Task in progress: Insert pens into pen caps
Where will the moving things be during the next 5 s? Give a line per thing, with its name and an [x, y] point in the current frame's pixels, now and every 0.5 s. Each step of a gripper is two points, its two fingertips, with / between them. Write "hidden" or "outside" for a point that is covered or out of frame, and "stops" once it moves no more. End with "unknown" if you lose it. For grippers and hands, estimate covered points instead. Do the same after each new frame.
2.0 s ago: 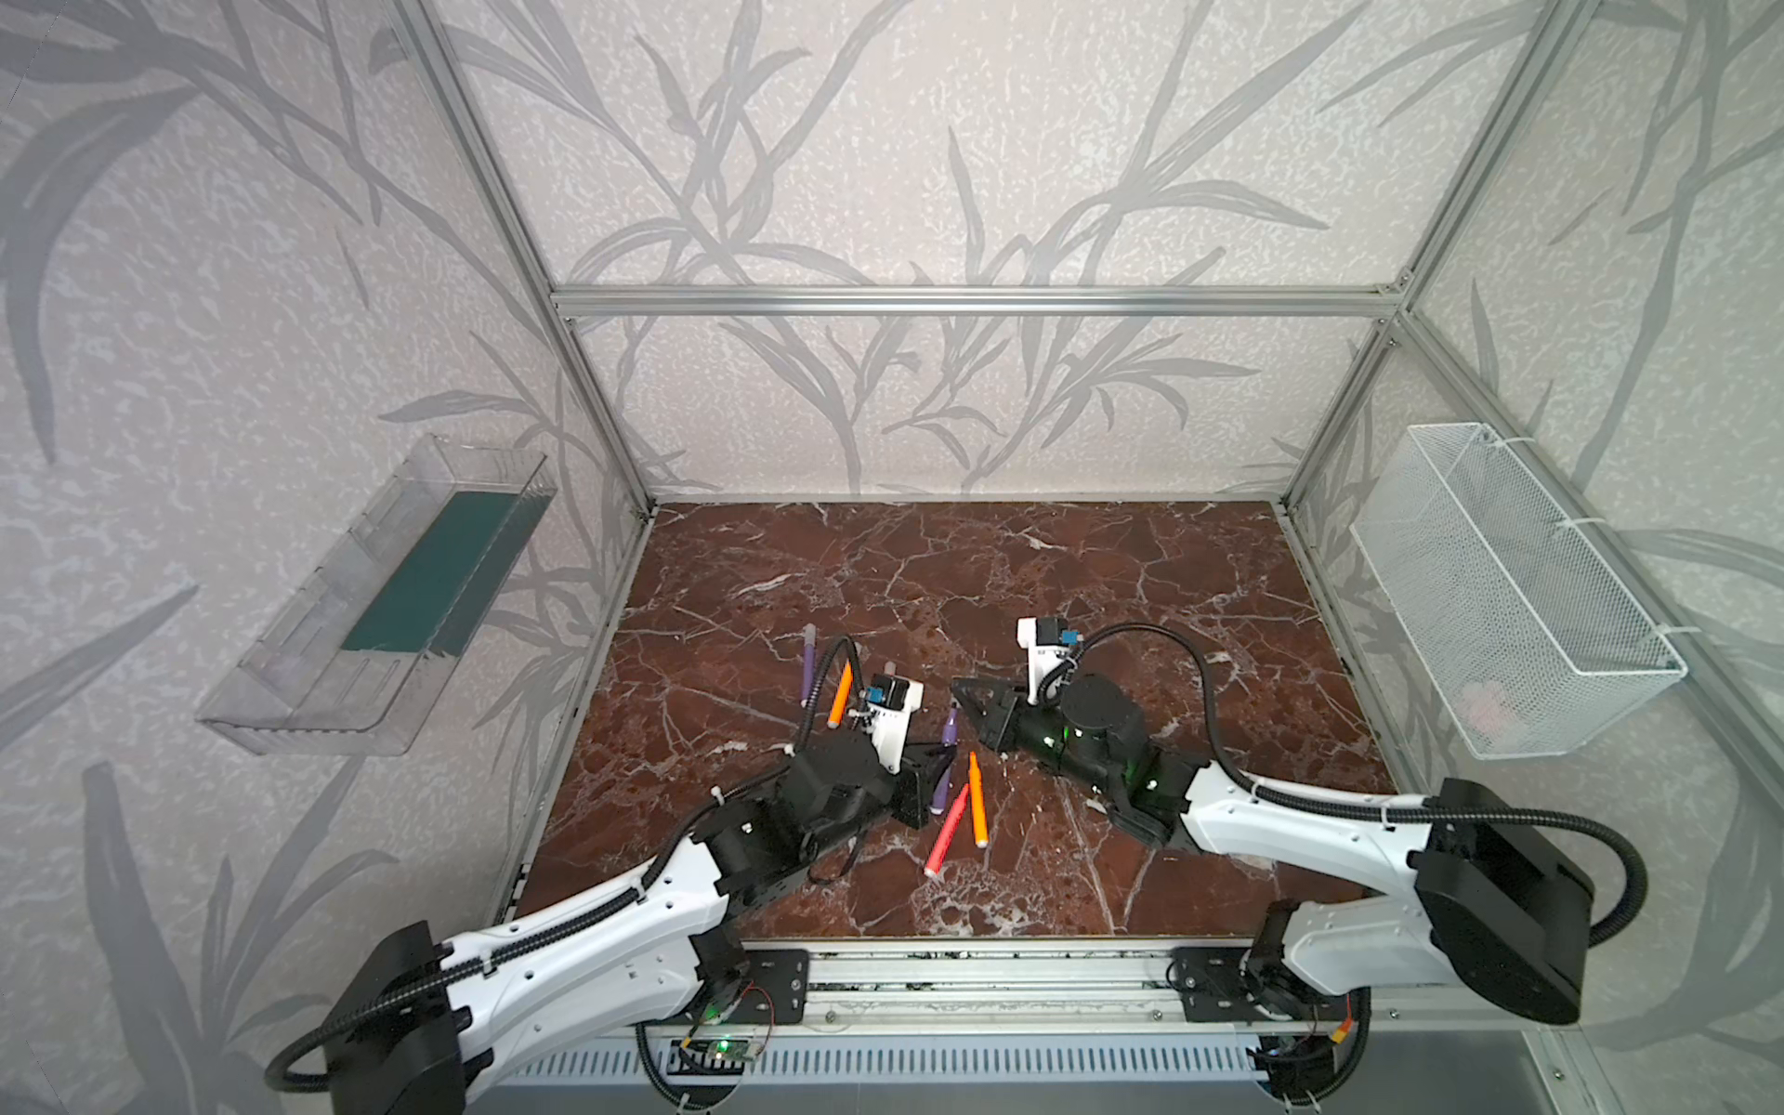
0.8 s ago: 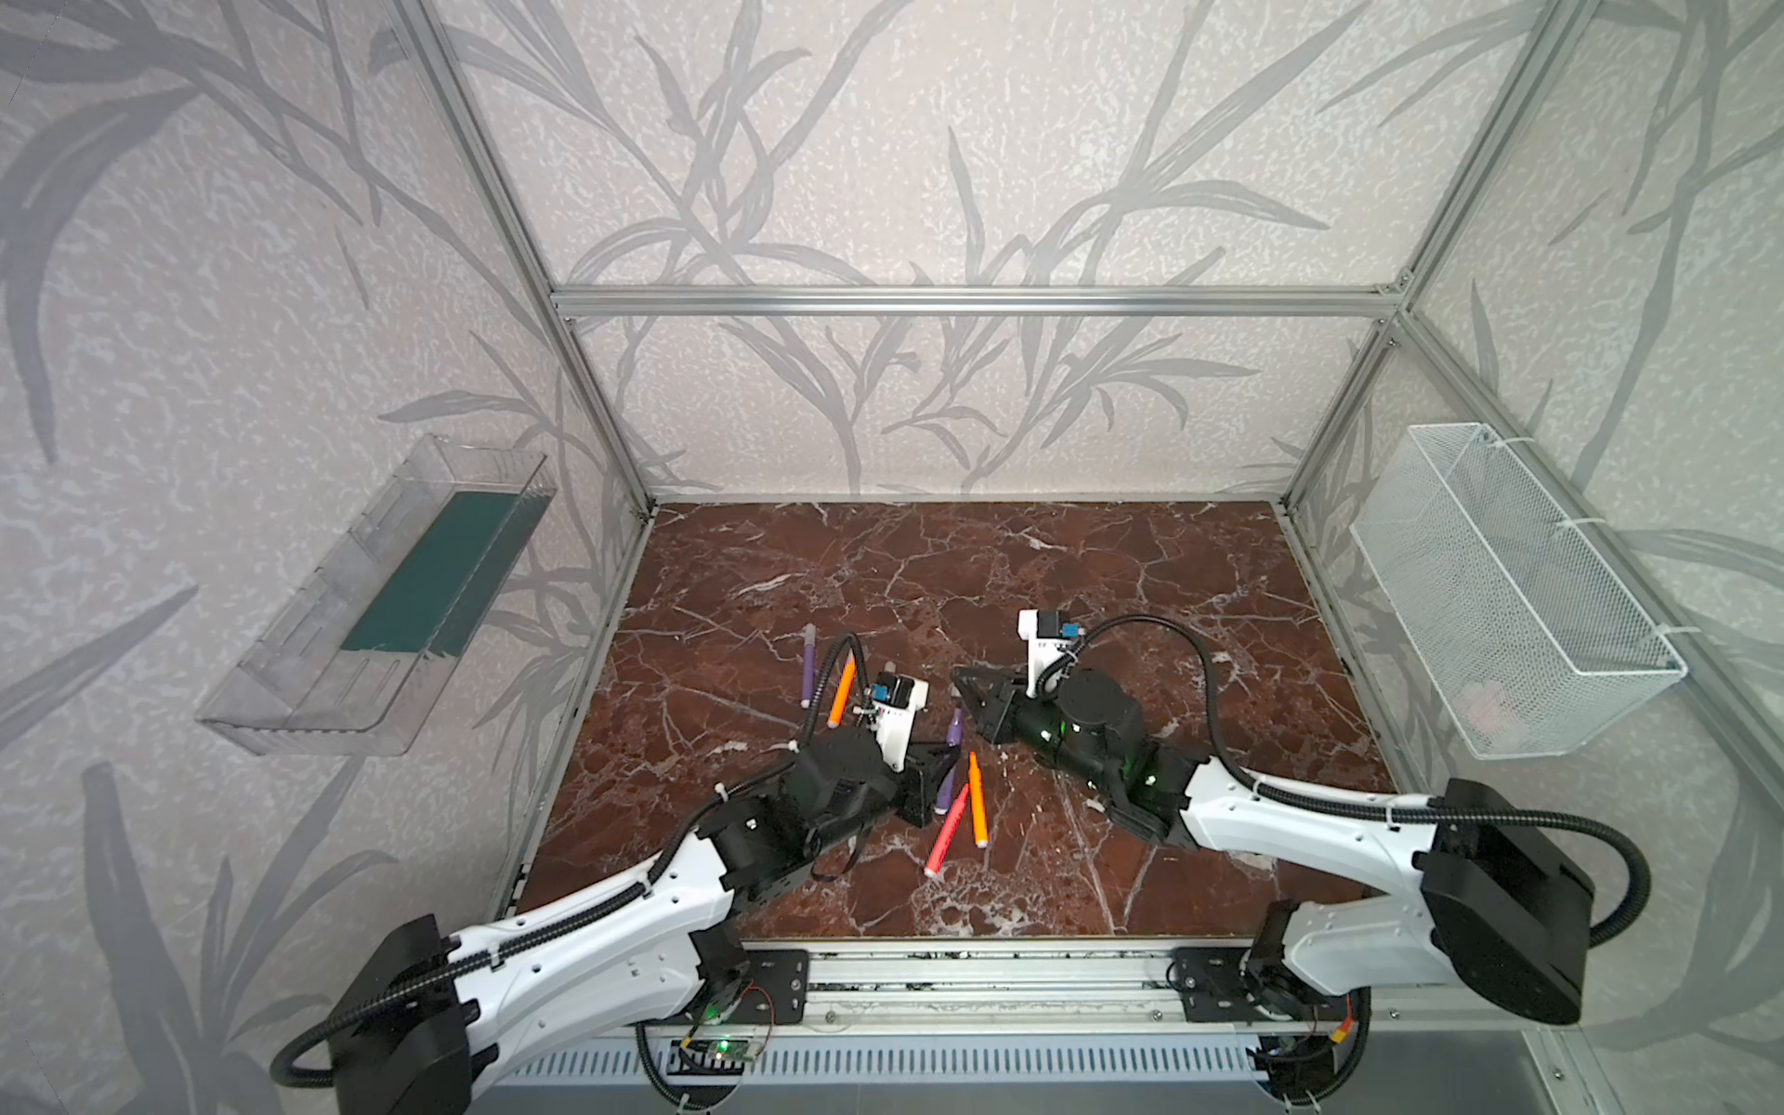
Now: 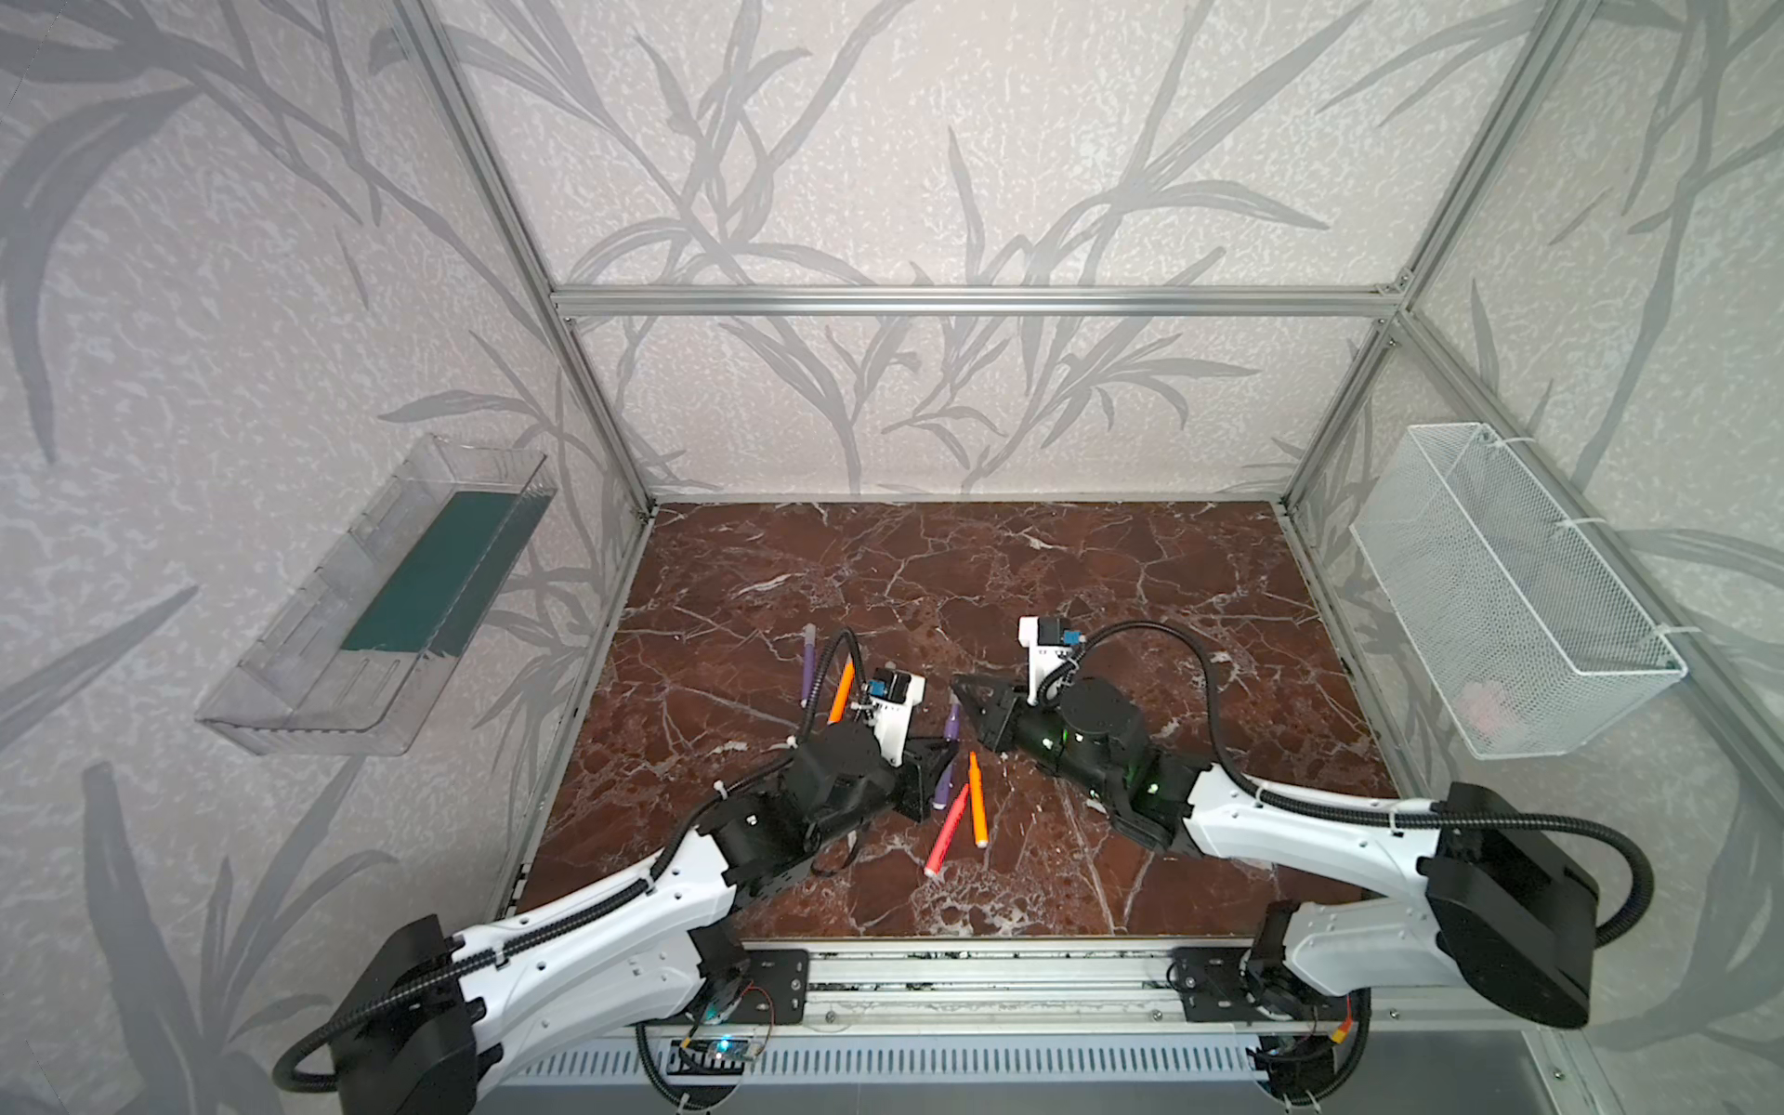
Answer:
purple pen: [948, 758] [942, 755] [939, 754] [934, 750] [929, 745] [920, 704] [919, 705] [924, 721] stops
translucent pen cap: [953, 700] [948, 702] [944, 702] [940, 700] [934, 695] [922, 652] hidden hidden hidden hidden [931, 689]
left gripper: [956, 744]/[945, 767] [953, 739]/[939, 761] [950, 737]/[936, 759] [944, 734]/[931, 757] [938, 731]/[926, 753] [929, 692]/[917, 710] [929, 701]/[914, 707] [933, 725]/[916, 723] [939, 732]/[912, 728] [950, 761]/[916, 753] [963, 803]/[927, 792]
right gripper: [951, 686]/[959, 702] [945, 689]/[953, 705] [943, 690]/[950, 707] [942, 697]/[949, 718] [942, 709]/[953, 739] [954, 733]/[969, 764] [1002, 721]/[1013, 755] [1030, 713]/[1037, 749] [1036, 714]/[1042, 750] [1042, 711]/[1048, 747] [1050, 706]/[1055, 742]

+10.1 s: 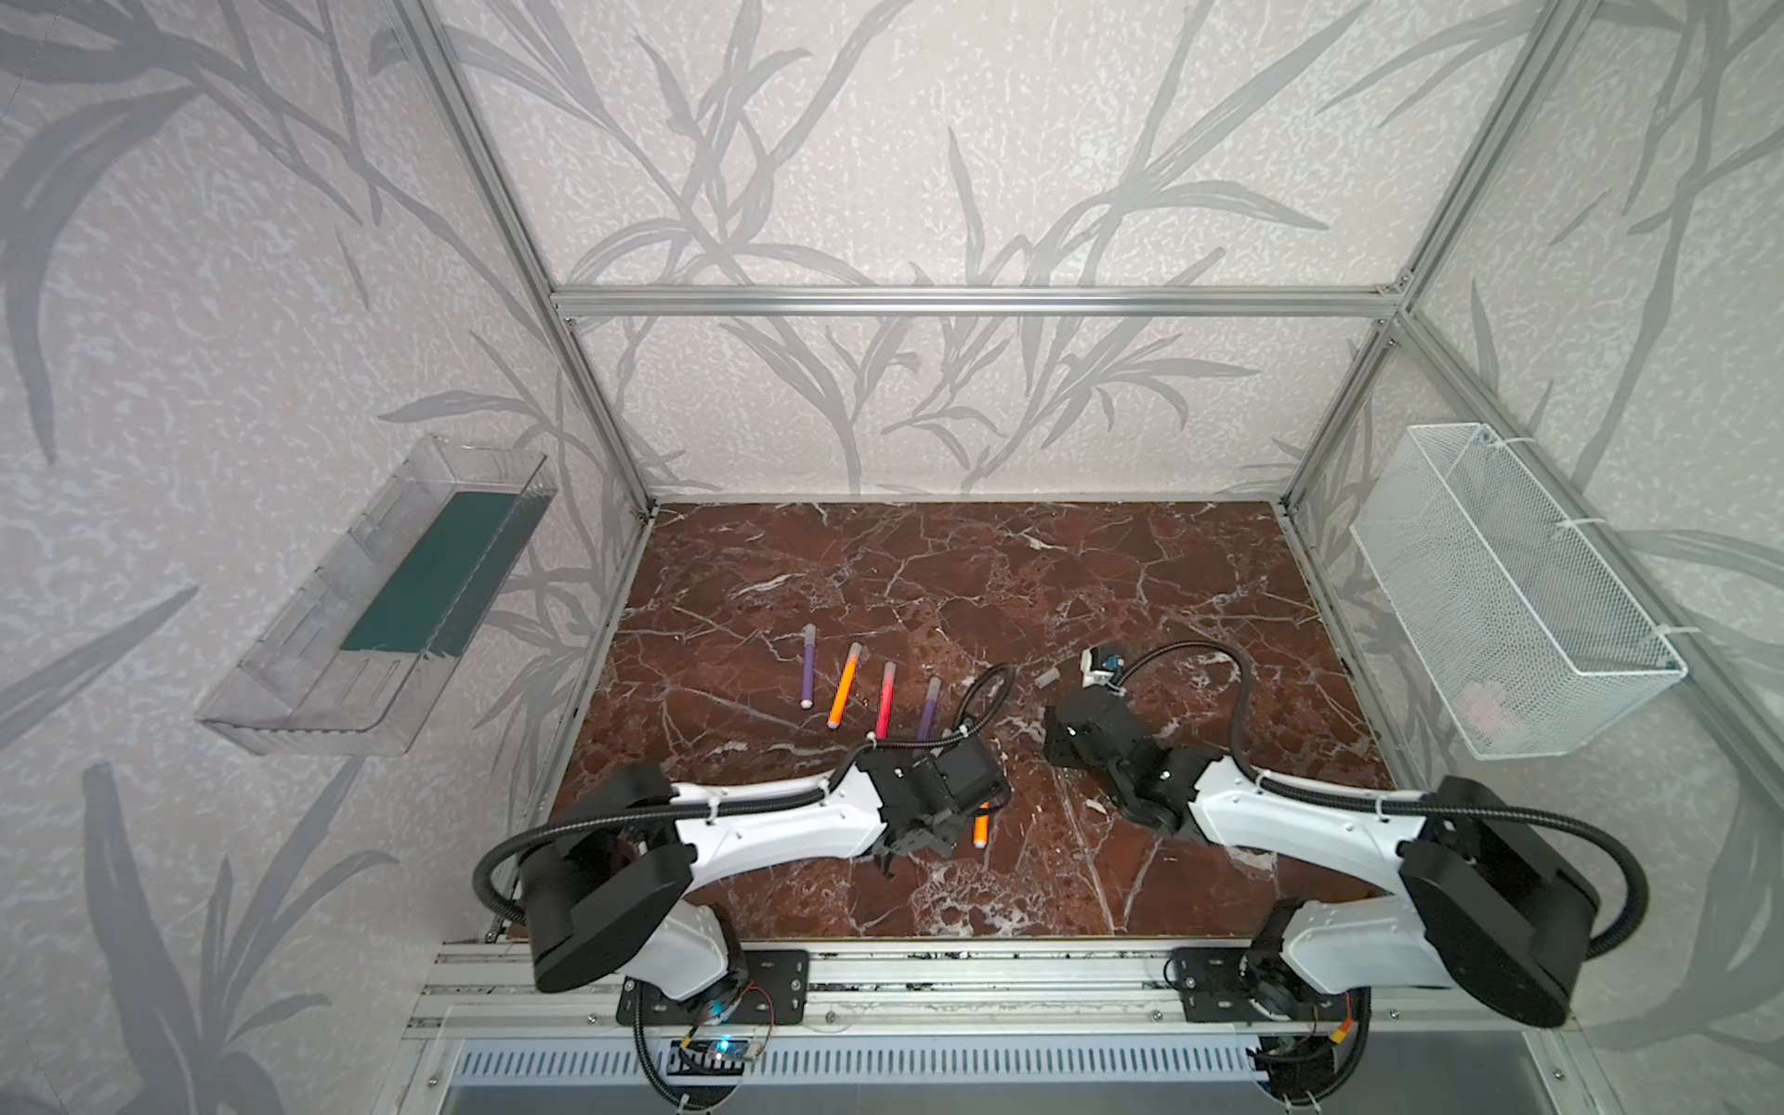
pink pen: hidden hidden hidden hidden hidden hidden hidden [892, 767] [914, 764] [945, 764] [968, 766]
left gripper: [942, 817]/[928, 808] [913, 798]/[899, 792] [897, 789]/[883, 783] [895, 789]/[881, 783] [895, 789]/[881, 783] [895, 789]/[881, 783] [895, 789]/[881, 783] [900, 775]/[884, 775] [920, 769]/[906, 778] [953, 761]/[937, 778] [977, 761]/[960, 780]
right gripper: [1048, 711]/[1054, 741] [1027, 705]/[1035, 731] [1009, 696]/[1019, 721] [1003, 688]/[1009, 713] [999, 686]/[1004, 707] [998, 688]/[1003, 702] [998, 689]/[1003, 700] [1006, 686]/[1012, 697] [1026, 686]/[1031, 700] [1023, 694]/[1029, 708] [1004, 694]/[1010, 708]

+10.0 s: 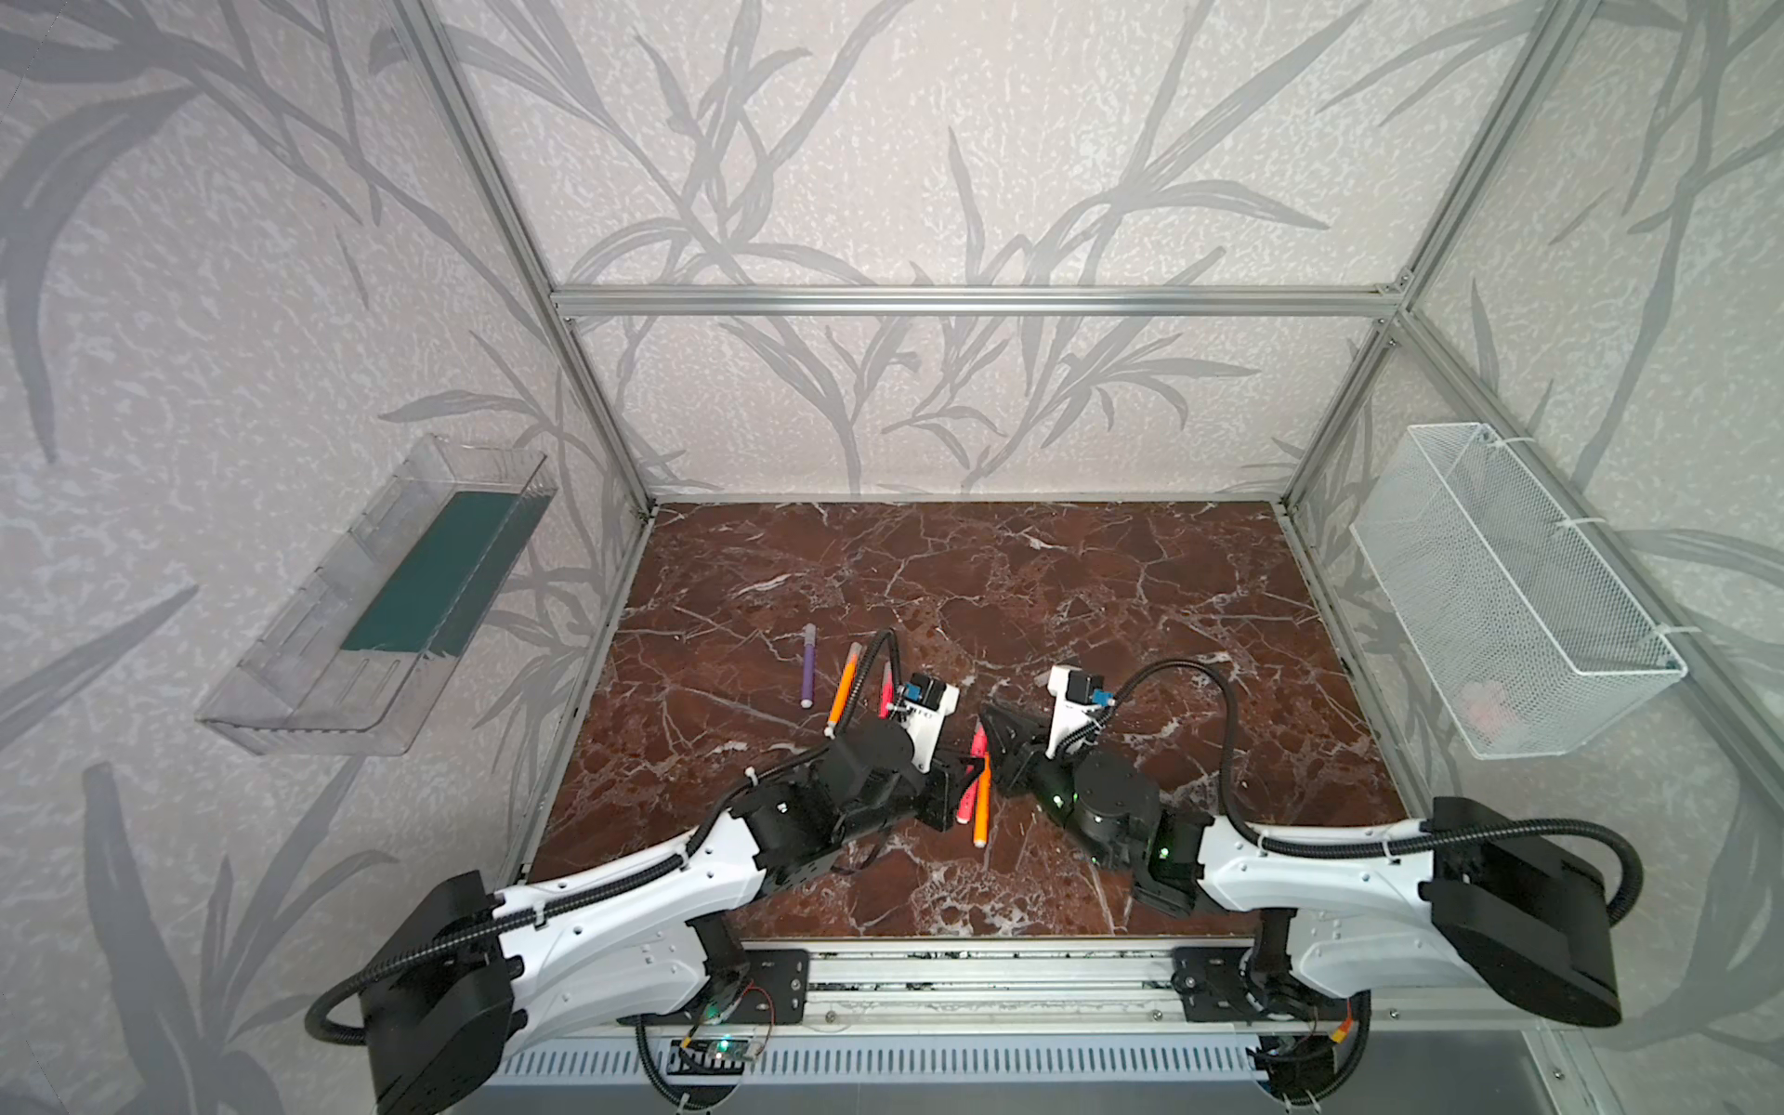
pink pen: [973, 767] [976, 772] [948, 705] [948, 711] [953, 741] stops
translucent pen cap: [981, 719] [987, 722] [948, 658] [951, 666] hidden hidden hidden hidden hidden [976, 700] [976, 700]
left gripper: [981, 761]/[964, 780] [987, 767]/[970, 786] [959, 700]/[942, 716] [956, 711]/[939, 719] [962, 744]/[945, 741] [973, 741]/[956, 736] [982, 735]/[952, 729] [989, 736]/[955, 731] [994, 765]/[960, 760] [999, 794]/[965, 788] [999, 804]/[969, 799]
right gripper: [978, 705]/[984, 722] [990, 711]/[998, 736] [992, 761]/[1006, 797] [1034, 728]/[1040, 767] [1048, 722]/[1048, 761] [1048, 722]/[1048, 761] [1054, 719]/[1054, 758] [1068, 711]/[1067, 750] [1082, 704]/[1079, 743] [1096, 697]/[1091, 736] [1101, 694]/[1096, 733]

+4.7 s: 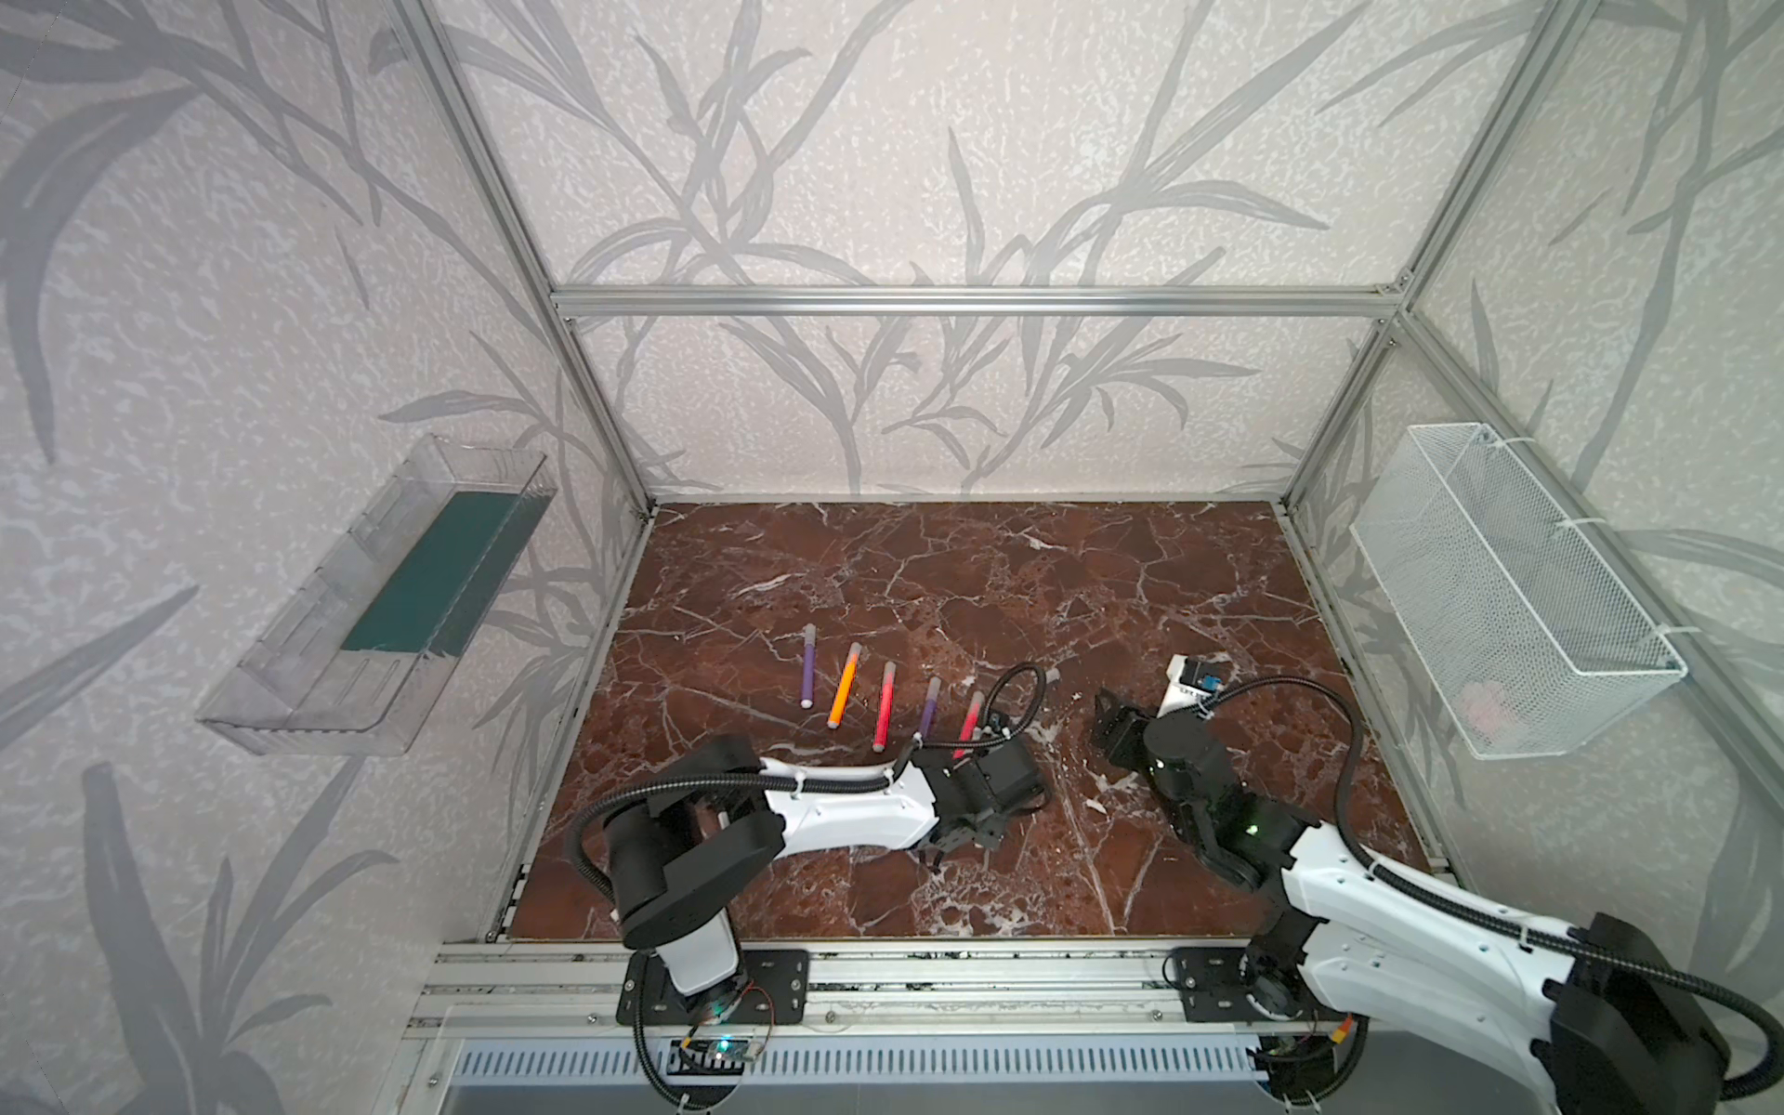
left gripper: [1001, 806]/[967, 800] [997, 803]/[971, 798] [994, 801]/[974, 795] [992, 800]/[976, 794] [992, 800]/[976, 794] [985, 797]/[968, 791] [973, 791]/[956, 786] [961, 786]/[944, 780] stops
right gripper: [1101, 694]/[1096, 733] [1101, 694]/[1096, 733] [1101, 694]/[1096, 733] [1101, 694]/[1096, 733] [1101, 694]/[1096, 733] [1086, 689]/[1083, 726] [1061, 681]/[1063, 714] [1036, 672]/[1042, 702] [1026, 669]/[1038, 695] [1029, 663]/[1045, 689] [1033, 661]/[1050, 684]

